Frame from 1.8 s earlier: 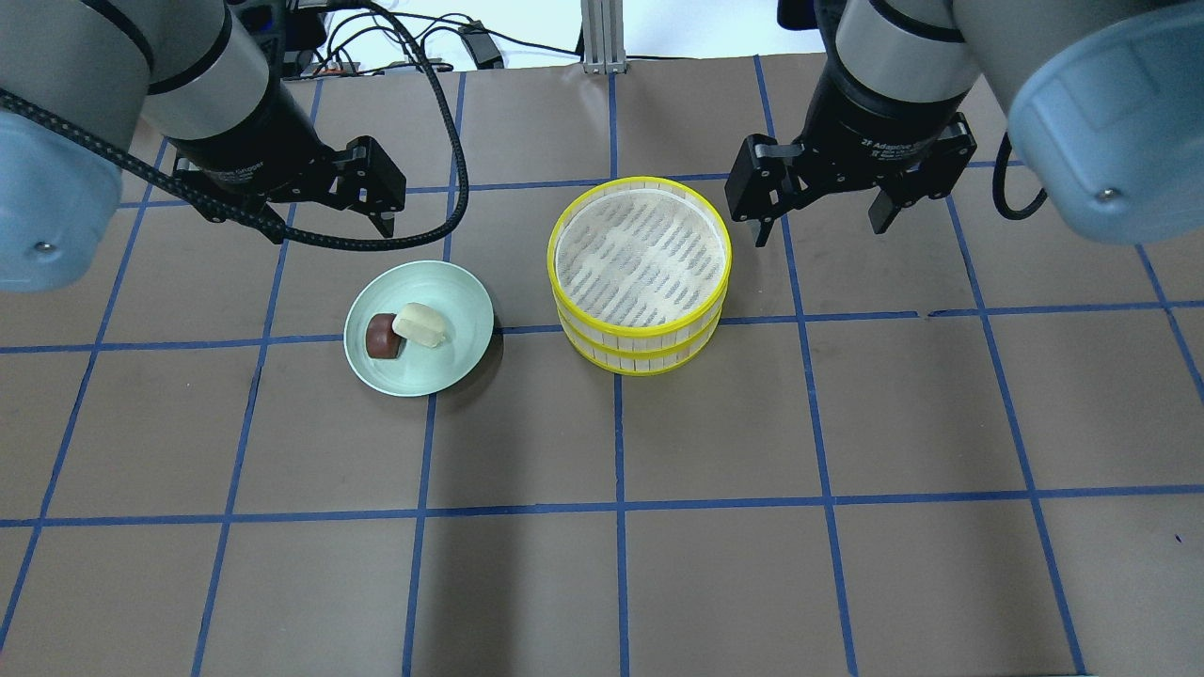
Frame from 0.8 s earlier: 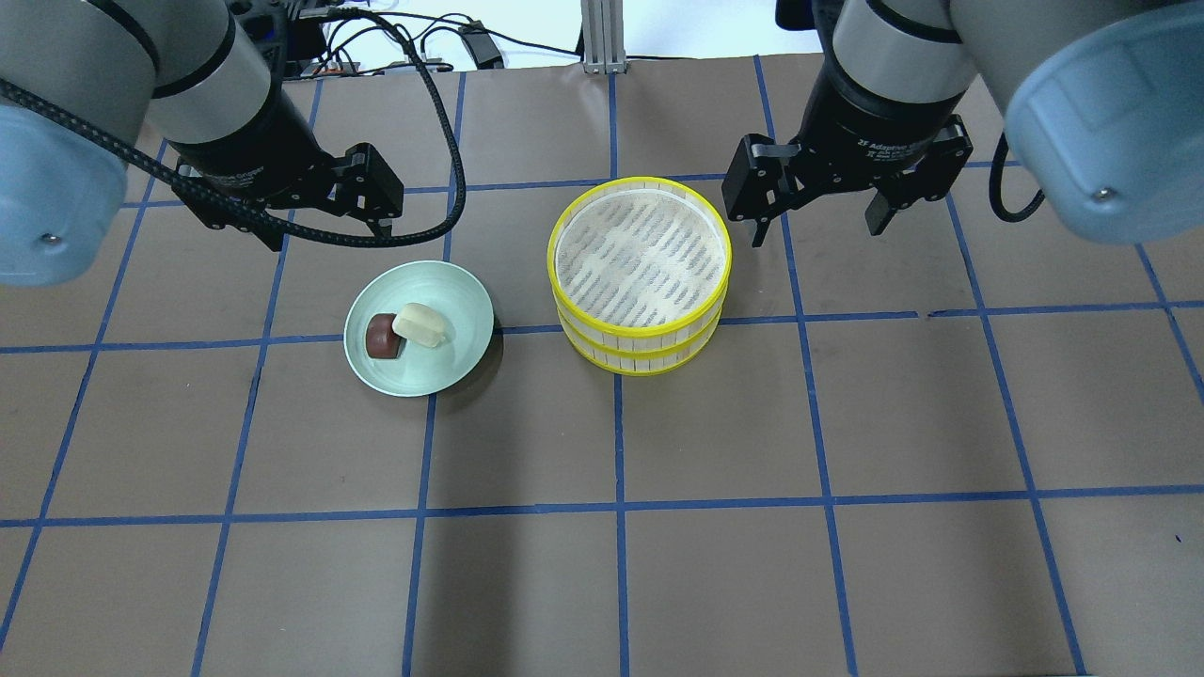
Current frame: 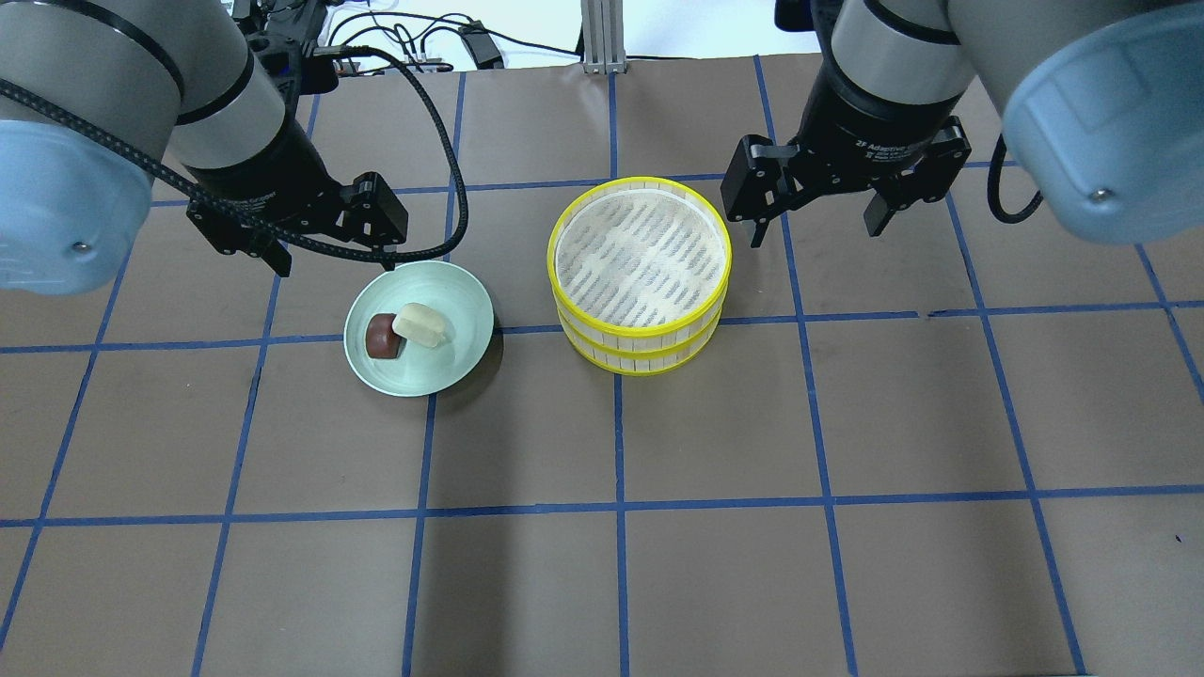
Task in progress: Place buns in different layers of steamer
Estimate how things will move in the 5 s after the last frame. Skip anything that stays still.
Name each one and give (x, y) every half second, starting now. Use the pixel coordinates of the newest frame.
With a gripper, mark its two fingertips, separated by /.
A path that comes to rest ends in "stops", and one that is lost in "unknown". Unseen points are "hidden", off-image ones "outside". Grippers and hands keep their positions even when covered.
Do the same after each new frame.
yellow-rimmed steamer layer: (640, 263) (640, 263) (640, 263) (640, 263) (640, 263) (640, 263) (640, 263) (640, 263) (640, 263) (654, 254) (678, 239)
robot's left gripper: (294, 270)/(390, 263) (295, 274)/(390, 270) (295, 276)/(390, 272) (296, 274)/(391, 270) (296, 273)/(391, 269) (296, 273)/(391, 269) (287, 273)/(380, 267) (301, 245)/(383, 242) (339, 249)/(405, 267) (368, 267)/(412, 302) (386, 289)/(422, 327)
robot's right gripper: (757, 234)/(864, 226) (756, 234)/(863, 226) (756, 234)/(863, 226) (757, 234)/(864, 226) (757, 234)/(864, 226) (745, 211)/(848, 204) (718, 208)/(806, 202) (696, 243)/(771, 239) (701, 272)/(754, 270) (726, 273)/(733, 273) (752, 238)/(760, 238)

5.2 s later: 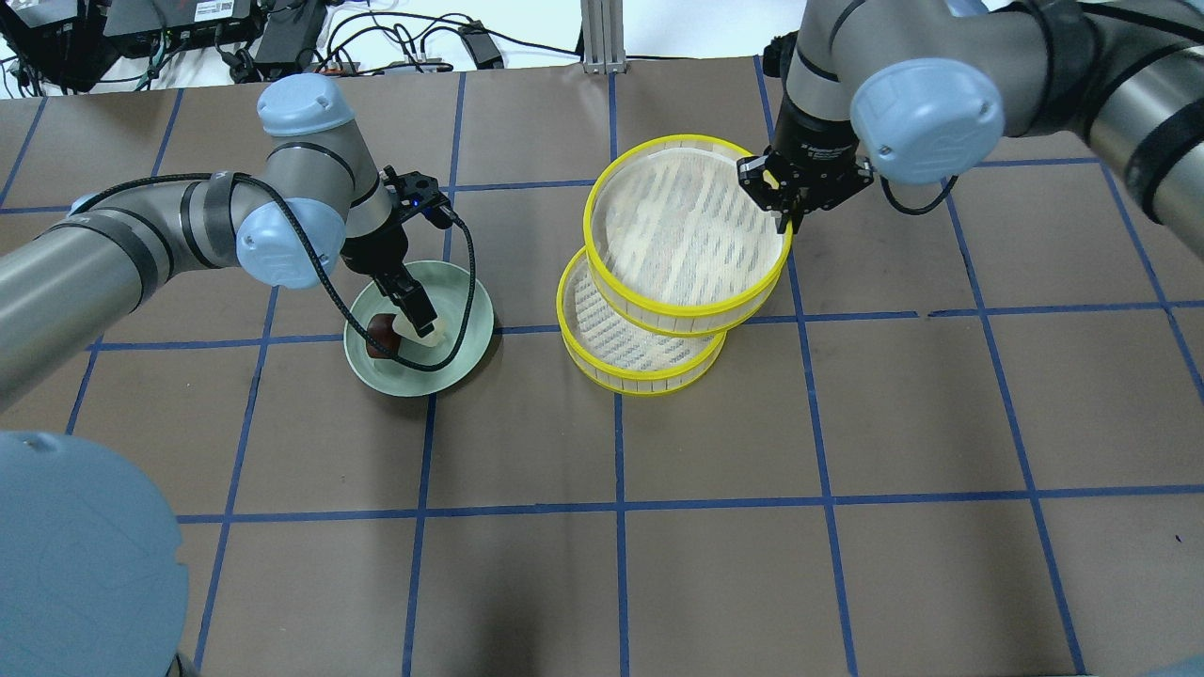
yellow-rimmed steamer layer: (687, 233) (798, 236) (890, 244) (931, 251) (931, 254) (931, 255) (930, 254) (909, 249) (819, 240) (711, 245) (668, 261)
white bun: (421, 325) (424, 329) (432, 295) (456, 262) (541, 257) (604, 259) (599, 279) (594, 297) (593, 301) (593, 301) hidden
robot's left gripper: (391, 295)/(426, 332) (404, 314)/(429, 342) (415, 306)/(421, 313) (463, 234)/(468, 239) (555, 226)/(559, 229) (612, 268)/(616, 271) (610, 274)/(635, 289) (583, 251)/(635, 281) (534, 253)/(590, 285) (417, 242)/(482, 263) (355, 275)/(424, 279)
robot's right gripper: (779, 227)/(787, 227) (933, 219)/(942, 219) (1034, 224)/(1043, 223) (1040, 227)/(1049, 226) (1039, 230)/(1048, 229) (1039, 231)/(1048, 229) (1039, 230)/(1048, 229) (1024, 229)/(1032, 228) (922, 223)/(930, 223) (813, 232)/(821, 232) (750, 251)/(757, 251)

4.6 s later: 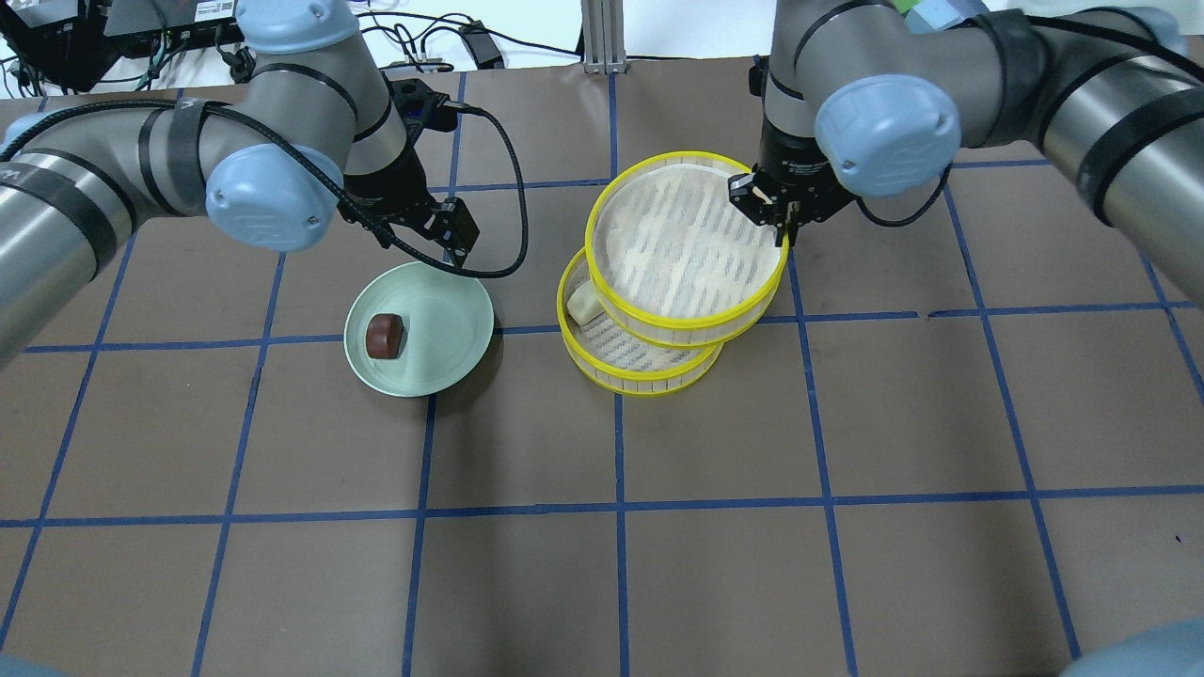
yellow-rimmed steamer layer: (687, 246) (662, 265) (649, 279) stops
brown bun: (384, 337) (384, 337) (384, 337) (384, 337) (385, 337) (395, 338) (392, 315) (401, 276) (491, 280) (580, 284) (669, 287)
robot's left gripper: (396, 244)/(463, 262) (349, 288)/(418, 291) (354, 318)/(420, 321) (362, 330)/(426, 333) (365, 337)/(426, 341) (384, 341)/(411, 344) (389, 318)/(399, 319) (415, 266)/(422, 267) (540, 239)/(548, 238) (612, 252)/(628, 249) (587, 257)/(658, 238)
robot's right gripper: (787, 237)/(795, 237) (747, 254)/(754, 254) (739, 267)/(746, 266) (733, 271)/(740, 270) (730, 273)/(737, 272) (729, 272)/(738, 272) (712, 240)/(785, 236) (753, 228)/(860, 225) (777, 214)/(890, 205) (822, 186)/(935, 178) (831, 196)/(942, 187)

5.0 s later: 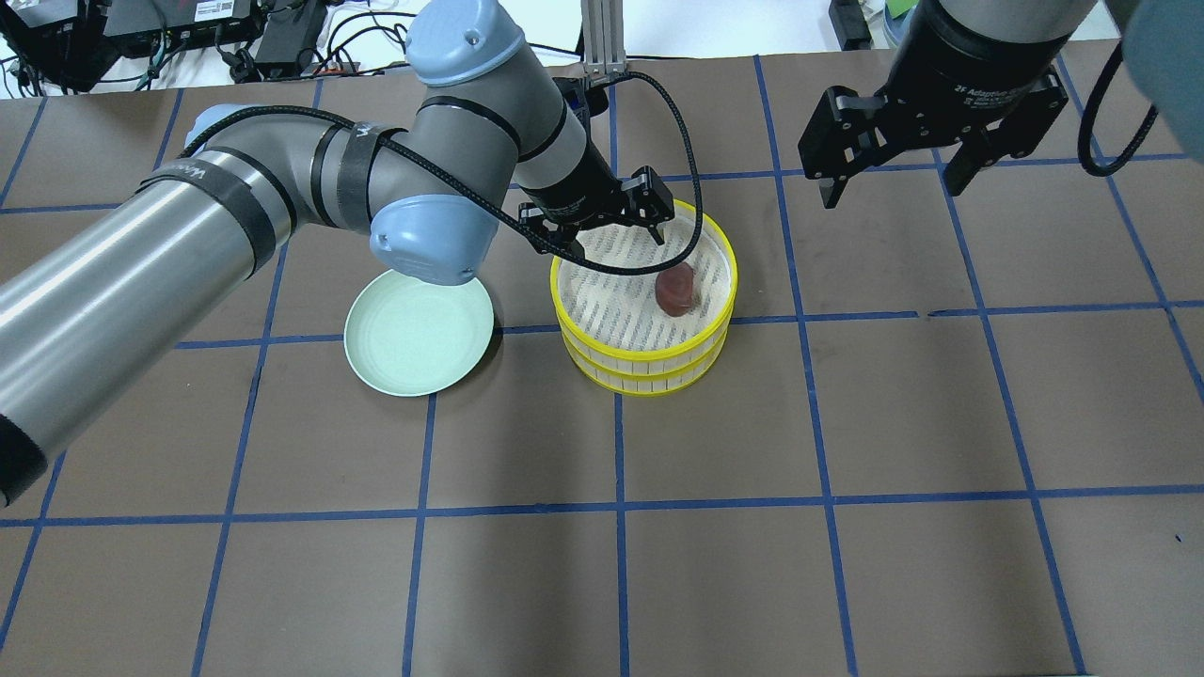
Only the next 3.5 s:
robot's left gripper: (586, 256)/(658, 237) (536, 238)/(611, 224) (398, 205)/(483, 201) (287, 205)/(383, 203) (260, 202)/(360, 200) (200, 183)/(306, 178) (189, 189)/(294, 181) (234, 202)/(333, 191)

